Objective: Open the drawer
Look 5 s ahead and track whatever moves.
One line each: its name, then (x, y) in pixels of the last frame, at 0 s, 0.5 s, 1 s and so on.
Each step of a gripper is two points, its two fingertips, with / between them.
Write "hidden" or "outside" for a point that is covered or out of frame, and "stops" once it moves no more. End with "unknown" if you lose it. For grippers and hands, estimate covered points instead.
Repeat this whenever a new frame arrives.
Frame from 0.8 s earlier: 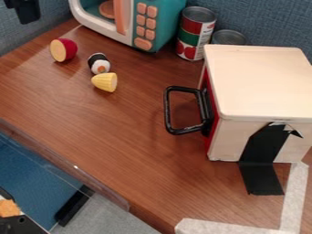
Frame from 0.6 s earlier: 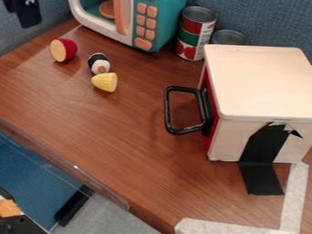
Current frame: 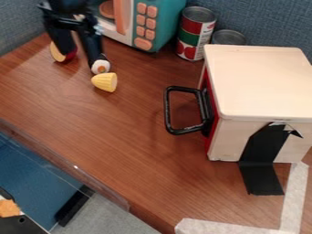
red-fronted wooden drawer with black handle: (242, 110) (242, 110) (242, 110) (242, 110) (242, 110) (242, 110) (238, 110) (222, 108) (199, 107) (184, 106) (174, 106)
yellow toy banana: hidden hidden hidden hidden hidden hidden hidden hidden (206, 97) (190, 96) (179, 96)
blue cloth: hidden hidden hidden hidden hidden hidden hidden hidden (208, 99) (191, 98) (181, 99)
black robot gripper: (68, 54)/(97, 64) (109, 78)/(142, 80) (137, 92)/(173, 93) (147, 103)/(184, 105) (146, 110)/(182, 112) (152, 119)/(177, 119) (153, 124)/(168, 123) (141, 121)/(151, 120) (118, 115)/(128, 114) (101, 113)/(112, 111) (90, 113)/(102, 112)

